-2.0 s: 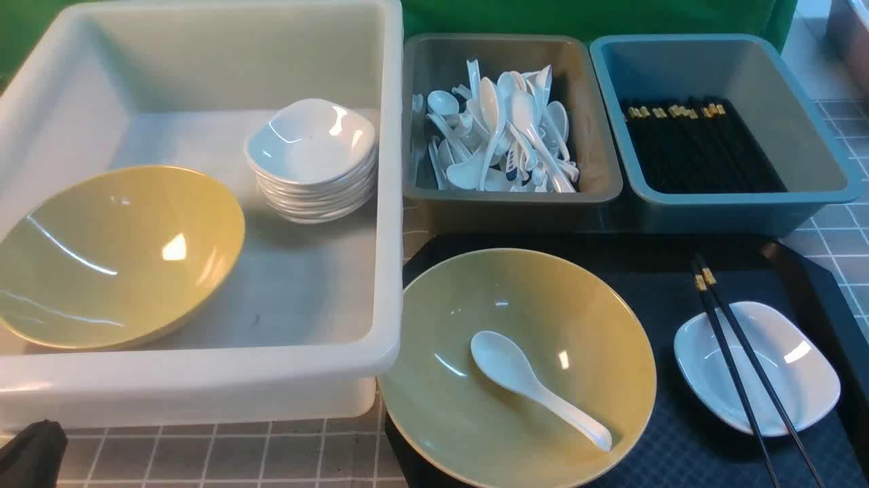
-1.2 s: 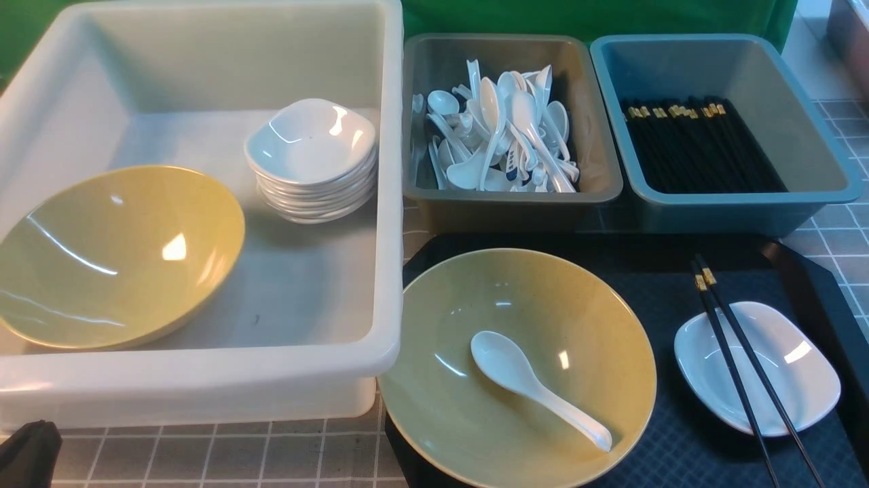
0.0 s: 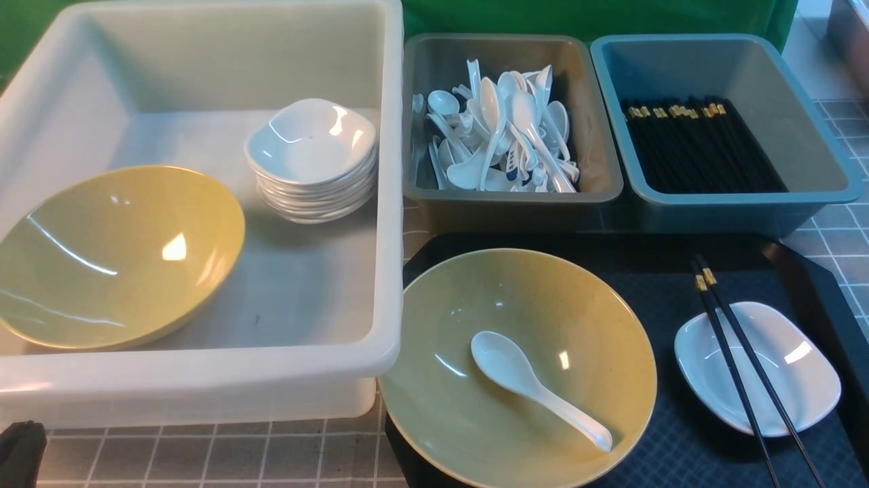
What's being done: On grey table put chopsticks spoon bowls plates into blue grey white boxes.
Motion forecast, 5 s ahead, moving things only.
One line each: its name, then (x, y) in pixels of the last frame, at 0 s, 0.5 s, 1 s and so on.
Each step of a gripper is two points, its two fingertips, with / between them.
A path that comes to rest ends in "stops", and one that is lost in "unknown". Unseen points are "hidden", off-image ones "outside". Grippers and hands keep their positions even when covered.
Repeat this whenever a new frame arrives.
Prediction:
black chopstick with gold band: (737, 377) (737, 377) (737, 377) (737, 377) (737, 377) (744, 378) (751, 379) (766, 288) (770, 165) (700, 157) (672, 153)
black chopstick with gold band: (762, 373) (762, 373) (762, 373) (762, 373) (762, 373) (761, 375) (761, 377) (773, 287) (775, 164) (708, 155) (682, 152)
robot's left gripper: (29, 442)/(29, 442) (79, 403)/(79, 403) (53, 357)/(53, 357) (86, 323)/(86, 323) (376, 342)/(376, 342) (466, 391)/(466, 391) (449, 378)/(449, 378) (449, 378)/(449, 378) (510, 175)/(510, 175) (488, 134)/(488, 134) (363, 229)/(363, 229)
robot's right gripper: outside outside outside outside (745, 319)/(774, 309) (691, 319)/(745, 302) (694, 329)/(721, 322) (725, 324)/(737, 321) (751, 44)/(765, 43) (702, 11)/(714, 12) (675, 57)/(722, 47)

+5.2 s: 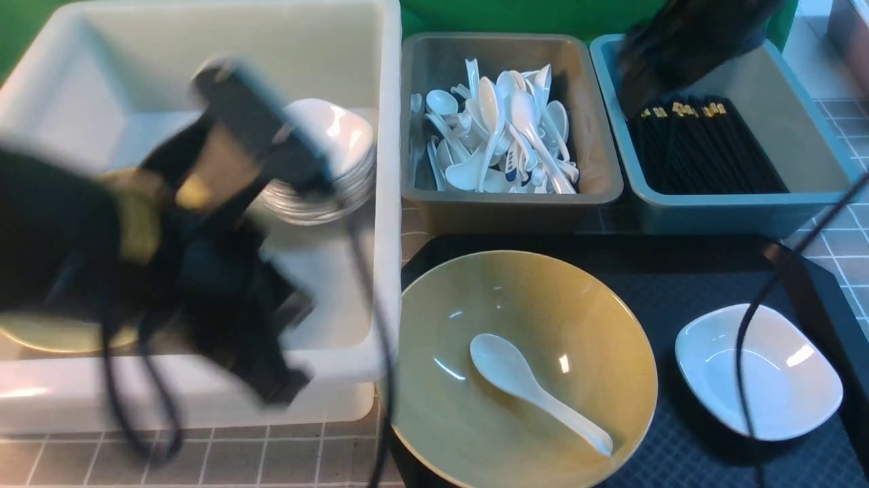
white soup spoon: (534, 389) (536, 320) (538, 252) (540, 183) (531, 141) (525, 124) (523, 122) (523, 122) (523, 122) (523, 122) hidden
large yellow bowl: (517, 371) (517, 370) (516, 368) (516, 366) (516, 366) (516, 366) (516, 366) (518, 365) (544, 356) (506, 249) (302, 150)
robot's left gripper: (301, 298)/(301, 298) (311, 325)/(311, 325) (333, 273)/(333, 273) (335, 270)/(335, 270) (409, 225)/(409, 225) (441, 248)/(441, 248) (470, 240)/(486, 259) (453, 239)/(484, 266) (464, 287)/(476, 302) (508, 142)/(509, 143) (112, 10)/(114, 11)
robot's right gripper: (610, 70)/(657, 51) (519, 378)/(552, 337) (516, 415)/(539, 387) (519, 195)/(523, 191) (495, 41)/(516, 34) outside (715, 112)/(761, 81) (718, 95)/(758, 66) (697, 113)/(735, 85) (728, 8)/(729, 7) outside

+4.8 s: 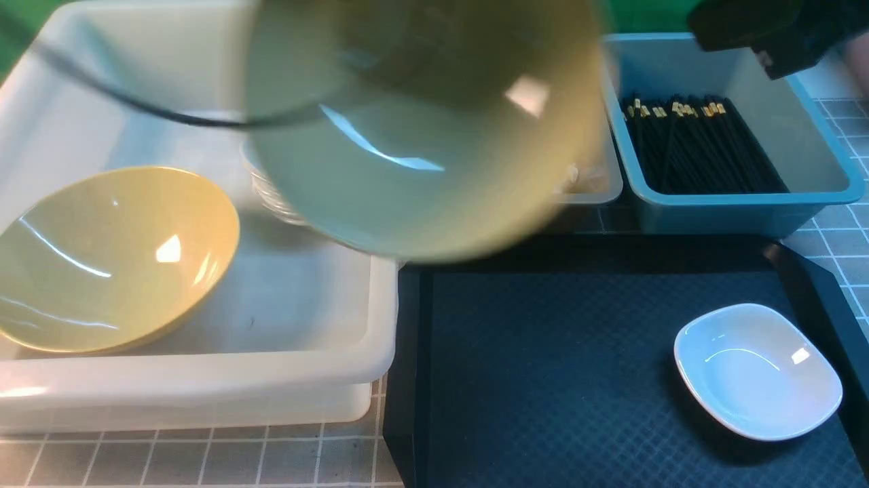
large yellow bowl: (425, 98) (118, 228) (120, 235) (123, 243) (125, 251) stops
small white dish: (758, 371) (758, 371) (758, 371) (758, 371) (758, 371) (758, 371) (759, 377) (658, 247) (478, 51) (413, 85) (348, 118)
robot's left gripper: outside outside outside/(9, 234) outside/(12, 94) (509, 240)/(510, 240) (645, 305)/(675, 328) (695, 346)/(732, 376) (681, 258)/(682, 259) outside (242, 77)/(243, 77) (248, 120)/(281, 129)
robot's right gripper: outside outside (567, 26)/(567, 26) (635, 11)/(635, 10) (783, 50)/(784, 50) outside outside outside (620, 145)/(621, 143) (502, 120)/(503, 117) (532, 120)/(534, 118)

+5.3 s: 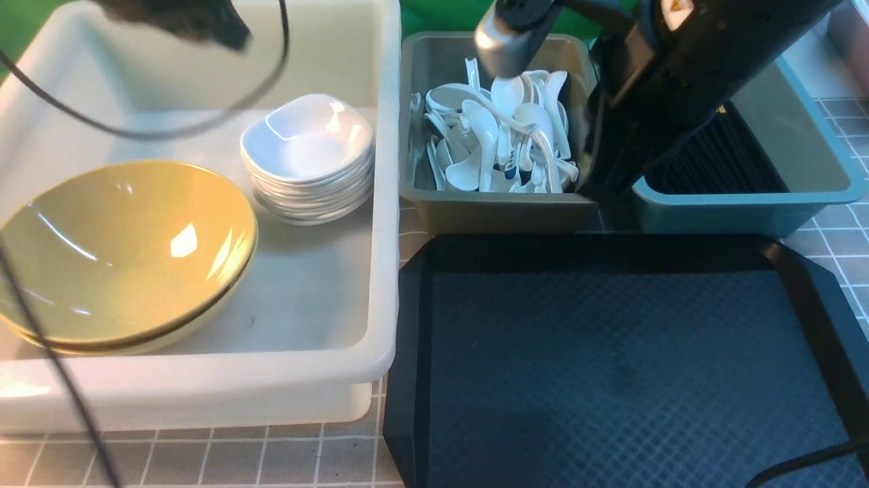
robot's left gripper: (199, 32)/(243, 45) (119, 53)/(119, 53) (55, 300)/(55, 300) (33, 385)/(34, 385) (60, 413)/(60, 413) (60, 413)/(60, 413) (61, 413)/(61, 413) (61, 413)/(61, 413) (61, 410)/(61, 410) (30, 407)/(30, 407) (54, 441)/(54, 441)
robot's right gripper: (561, 116)/(562, 113) (695, 72)/(697, 69) (827, 151)/(829, 148) (860, 174)/(864, 170) (853, 186)/(858, 180) outside outside stops

